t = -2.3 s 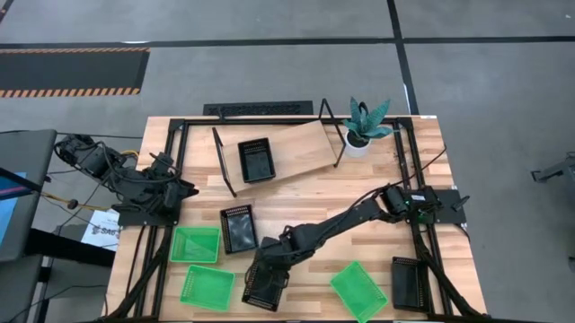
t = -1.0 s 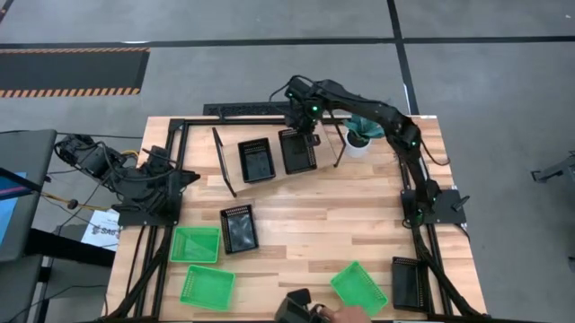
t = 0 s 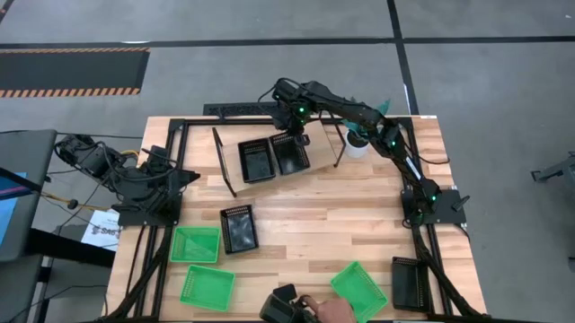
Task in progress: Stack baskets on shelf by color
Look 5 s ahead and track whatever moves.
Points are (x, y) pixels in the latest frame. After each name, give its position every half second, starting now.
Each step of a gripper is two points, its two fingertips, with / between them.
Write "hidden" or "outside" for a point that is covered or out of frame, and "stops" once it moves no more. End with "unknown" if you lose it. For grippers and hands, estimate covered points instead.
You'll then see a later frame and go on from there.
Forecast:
black plastic basket: (410, 284) (410, 284) (410, 284) (408, 288) (406, 291) (407, 291) (407, 287) (402, 275) (365, 230) (319, 177) (296, 153)
robot's right gripper: (287, 135)/(285, 132) (293, 124)/(296, 114) (331, 184)/(340, 176) (385, 256)/(397, 253) (388, 277)/(400, 275) (384, 267)/(396, 265) (386, 280)/(398, 278) (388, 278)/(389, 278) (363, 235)/(363, 235) (309, 181)/(309, 181) (283, 151)/(283, 151)

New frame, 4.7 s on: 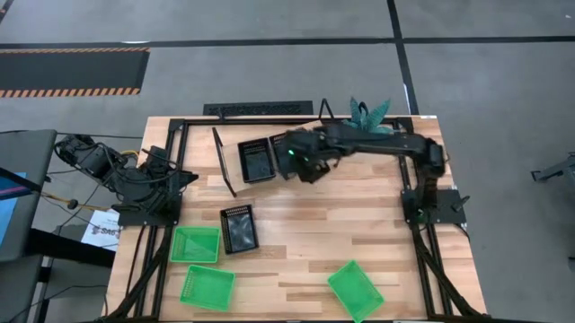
robot's right gripper: (295, 163)/(295, 163) (283, 147)/(283, 147) (285, 148)/(288, 147) (284, 149)/(290, 145) (289, 159)/(293, 155) (288, 154)/(291, 151) (282, 153)/(291, 145) (307, 146)/(315, 140) (310, 150)/(316, 145) (312, 150)/(316, 146) (318, 147)/(319, 147)

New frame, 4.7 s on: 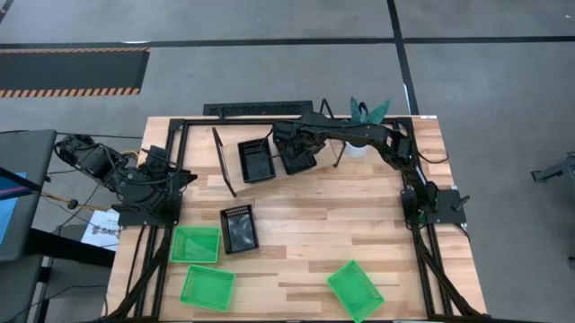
black plastic basket: (296, 153) (289, 153) (282, 153) stops
black plastic basket: (296, 153) (289, 153) (282, 153) stops
black plastic basket: (239, 229) (239, 229) (239, 229) (239, 229) (239, 229) (239, 229) (243, 229) (250, 230) (272, 173) (276, 139) (274, 148)
robot's right gripper: (313, 148)/(315, 146) (315, 150)/(315, 150) (300, 150)/(301, 150) (292, 144)/(292, 144) (266, 162)/(271, 157) (248, 219)/(256, 208) (247, 231)/(256, 224) (254, 229)/(255, 229) (284, 159)/(284, 159) (285, 129)/(285, 129) (282, 139)/(282, 139)

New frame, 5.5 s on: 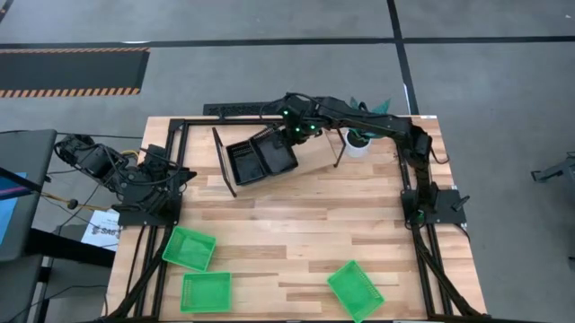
green plastic basket: (356, 291) (356, 291) (356, 291) (356, 291) (356, 291) (356, 291) (356, 291) (356, 291) (356, 291) (360, 285) (330, 198)
robot's left gripper: (191, 171)/(197, 174) (191, 171)/(197, 174) (191, 179)/(197, 183) (190, 181)/(196, 186) (190, 184)/(195, 190) (189, 185)/(195, 191) (189, 190)/(193, 197) (189, 187)/(194, 194) stops
robot's right gripper: (281, 142)/(284, 142) (280, 140)/(287, 138) (286, 170)/(293, 164) (274, 166)/(280, 161) (272, 169)/(278, 165) (272, 169)/(277, 164) (332, 244)/(343, 233) outside/(364, 310) outside/(367, 306) (366, 313)/(365, 311) (333, 227)/(333, 227)

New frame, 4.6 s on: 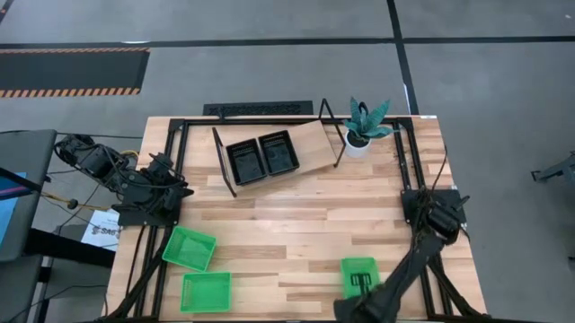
green plastic basket: (361, 284) (322, 177) (304, 123) (306, 137) (309, 138) stops
green plastic basket: (190, 249) (190, 249) (190, 249) (190, 249) (190, 249) (190, 249) (190, 249) (190, 249) (190, 249) (190, 249) (213, 246)
green plastic basket: (206, 292) (206, 292) (206, 292) (206, 292) (206, 292) (206, 292) (206, 292) (206, 292) (206, 292) (206, 292) (225, 288)
robot's left gripper: (189, 186)/(194, 193) (190, 182)/(195, 189) (190, 181)/(196, 186) (190, 177)/(196, 182) (190, 177)/(196, 182) (190, 177)/(196, 182) (190, 177)/(196, 182) (188, 191)/(194, 197) (190, 242)/(192, 246) (190, 270)/(190, 272) (196, 268)/(196, 289)
robot's right gripper: (361, 308)/(361, 307) (328, 204)/(328, 204) (311, 145)/(311, 144) (314, 156)/(314, 155) (316, 155)/(315, 153) (320, 158)/(319, 156) (317, 159)/(316, 155) (317, 157)/(314, 148) (302, 162)/(301, 151) (306, 193)/(305, 181) (314, 217)/(312, 205)

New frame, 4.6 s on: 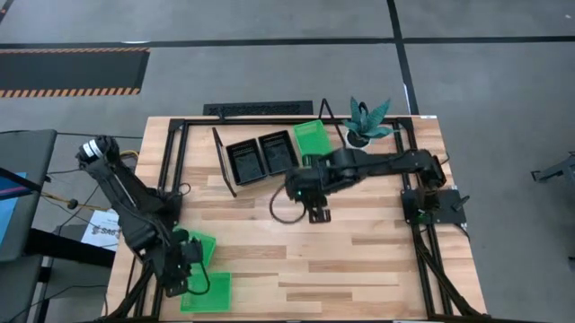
green plastic basket: (190, 249) (219, 246) (249, 243) (261, 241) (262, 240) (261, 240) (260, 240) (264, 229) (280, 179) (298, 122) (310, 136)
green plastic basket: (206, 292) (230, 287) (254, 282) (266, 280) stops
robot's left gripper: (191, 271)/(191, 276) (198, 266)/(198, 287) (253, 256)/(255, 268) (299, 231)/(299, 240) (226, 242)/(225, 254) (210, 242)/(212, 254) (214, 254)/(217, 267) (214, 255)/(217, 267) (215, 253)/(218, 266) (220, 245)/(223, 258) (219, 239)/(223, 252)
robot's right gripper: (307, 198)/(305, 187) (315, 220)/(312, 209) (328, 235)/(325, 224) (339, 236)/(338, 224) (304, 246)/(297, 238) (291, 237)/(283, 236) (282, 234)/(275, 233) (285, 236)/(282, 235) (290, 222)/(290, 221) (304, 145)/(304, 145) (312, 149)/(312, 148)

